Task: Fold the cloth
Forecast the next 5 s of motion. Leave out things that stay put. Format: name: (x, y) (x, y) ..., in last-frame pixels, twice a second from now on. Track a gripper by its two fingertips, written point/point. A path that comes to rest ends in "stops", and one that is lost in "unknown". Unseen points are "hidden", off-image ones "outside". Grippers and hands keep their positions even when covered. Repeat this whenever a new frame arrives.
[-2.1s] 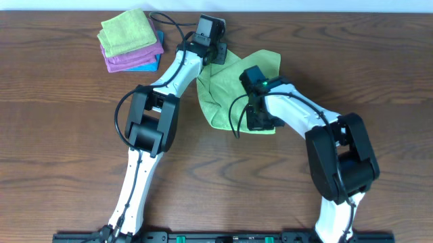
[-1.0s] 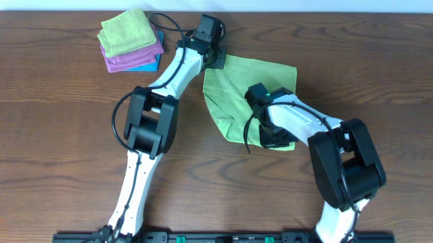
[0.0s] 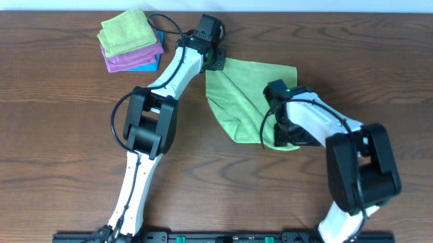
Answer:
robot's left gripper: (215, 63)/(216, 63) (216, 63)/(216, 63) (215, 49)/(217, 49) (203, 60)/(226, 64) (221, 78)/(248, 80) (238, 115)/(246, 119) (221, 126)/(221, 126) (231, 129)/(231, 129) (239, 123)/(239, 123) (230, 126)/(230, 126) (210, 133)/(210, 134)
robot's right gripper: (285, 144)/(313, 144) (276, 137)/(309, 140) (278, 136)/(312, 139) (295, 135)/(332, 139) (323, 143)/(366, 155) (336, 158)/(380, 171) (338, 160)/(381, 174) (353, 181)/(398, 198) stops

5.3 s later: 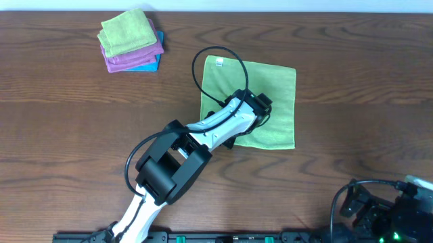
robot's left gripper: (204, 137)/(205, 137) (205, 98)/(205, 98) (168, 117)/(169, 117) (170, 128)/(180, 127) (183, 132)/(206, 127) (184, 131)/(208, 123) (188, 136)/(208, 127) (196, 134)/(212, 125) (199, 132)/(213, 122) (208, 134)/(219, 126) (213, 130)/(213, 130)
robot's right gripper: (353, 181)/(397, 198) (346, 163)/(391, 178) (344, 145)/(388, 161) (315, 143)/(342, 158) (295, 142)/(319, 160) (295, 140)/(317, 156) (295, 138)/(312, 153) (292, 137)/(304, 150) (288, 132)/(297, 143) (283, 135)/(291, 145) (289, 142)/(289, 142)

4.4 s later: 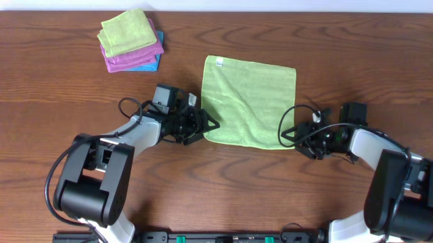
green cloth: (248, 103) (249, 103) (250, 95) (250, 85) (250, 81) (251, 77) (251, 75) stops
robot's left gripper: (207, 134)/(219, 126) (213, 130)/(213, 130) (218, 115)/(218, 115) (214, 87)/(214, 87) (209, 72)/(209, 72) (210, 57)/(211, 57) (207, 48)/(207, 47) (205, 49)/(205, 49) (202, 52)/(202, 52) (206, 52)/(206, 52) (198, 59)/(215, 53)
robot's right gripper: (283, 135)/(291, 144) (289, 142)/(289, 142) (291, 126)/(291, 126) (296, 93)/(296, 93) (296, 91)/(296, 91) (295, 66)/(295, 66) (295, 61)/(295, 61) (295, 63)/(295, 63) (301, 69)/(301, 69) (290, 61)/(311, 77) (292, 73)/(315, 88)

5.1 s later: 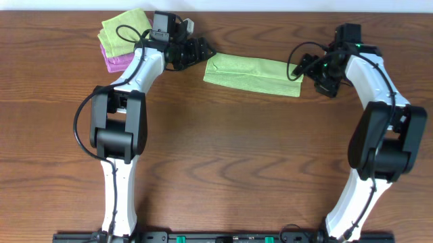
robot's left gripper: (199, 59)/(216, 53) (207, 58)/(213, 57) (216, 54)/(221, 56) (219, 61)/(220, 61) (220, 62)/(220, 62) (218, 69)/(218, 69) (216, 78)/(216, 78) stops
robot's right gripper: (294, 74)/(317, 89) (302, 71)/(325, 84) (319, 84)/(349, 94) (321, 89)/(350, 98) (320, 87)/(351, 96) (315, 90)/(342, 102) (314, 82)/(340, 94) (300, 76)/(320, 88) (293, 71)/(309, 84) (272, 71)/(284, 82) (280, 78)/(284, 82)

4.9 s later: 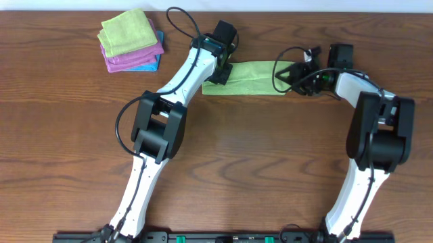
green cloth: (250, 78) (250, 77) (245, 77) (240, 76) (235, 77) (234, 78) (232, 78) (230, 78) (228, 78) stops
robot's left gripper: (216, 78)/(216, 79) (216, 79)/(217, 79) (216, 79)/(217, 79) (216, 79)/(217, 79) (216, 78)/(217, 79) (217, 78)/(217, 78) (215, 66)/(215, 66) (203, 56)/(203, 56) (183, 42)/(184, 42) stops
robot's right gripper: (278, 77)/(284, 83) (284, 77)/(284, 77) (275, 73)/(275, 73) (264, 68)/(264, 68) (243, 75)/(243, 75) (244, 73)/(244, 73) (234, 75)/(234, 75) (230, 75)/(230, 75) (220, 78)/(220, 78) (218, 74)/(218, 74) (205, 74)/(231, 74)

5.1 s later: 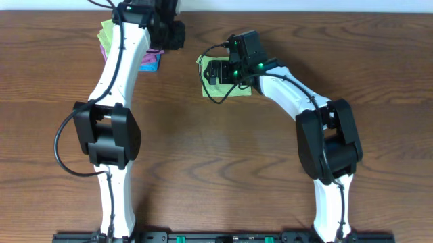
green cloth: (225, 77) (225, 77) (225, 77) (225, 77) (225, 77) (225, 77) (226, 77) (227, 77) (231, 78) (228, 74) (204, 34)
robot's left gripper: (180, 41)/(181, 41) (171, 45)/(194, 44) (180, 55)/(204, 56) (175, 60)/(203, 66) (191, 79)/(215, 80) (195, 88)/(214, 82) (199, 86)/(217, 78) (205, 87)/(220, 77) (217, 90)/(222, 87) (215, 81)/(215, 81) (202, 32)/(202, 32)
robot's right gripper: (204, 73)/(230, 74) (243, 54)/(275, 54) (318, 88)/(358, 87) (350, 164)/(399, 171) (351, 163)/(400, 170) (351, 162)/(399, 171) (349, 170)/(397, 179) stops

